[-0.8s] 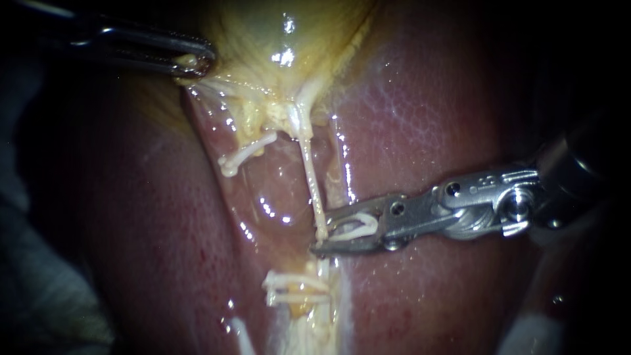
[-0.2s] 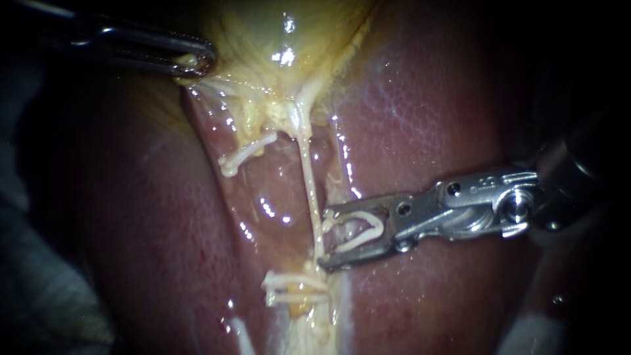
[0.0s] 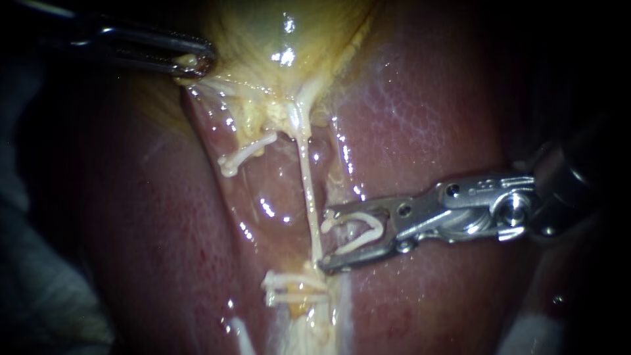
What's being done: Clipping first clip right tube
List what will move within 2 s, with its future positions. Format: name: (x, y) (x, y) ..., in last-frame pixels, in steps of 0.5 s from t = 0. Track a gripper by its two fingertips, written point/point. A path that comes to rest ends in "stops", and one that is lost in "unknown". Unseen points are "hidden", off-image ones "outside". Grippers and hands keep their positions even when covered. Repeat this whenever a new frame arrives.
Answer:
white surgical clip: (353, 233) (327, 243) (317, 250) (311, 260) (310, 266)
right gripper: (324, 213)/(320, 265) (296, 229)/(295, 275) (285, 235)/(282, 283) (277, 245)/(279, 294) (274, 255)/(278, 299)

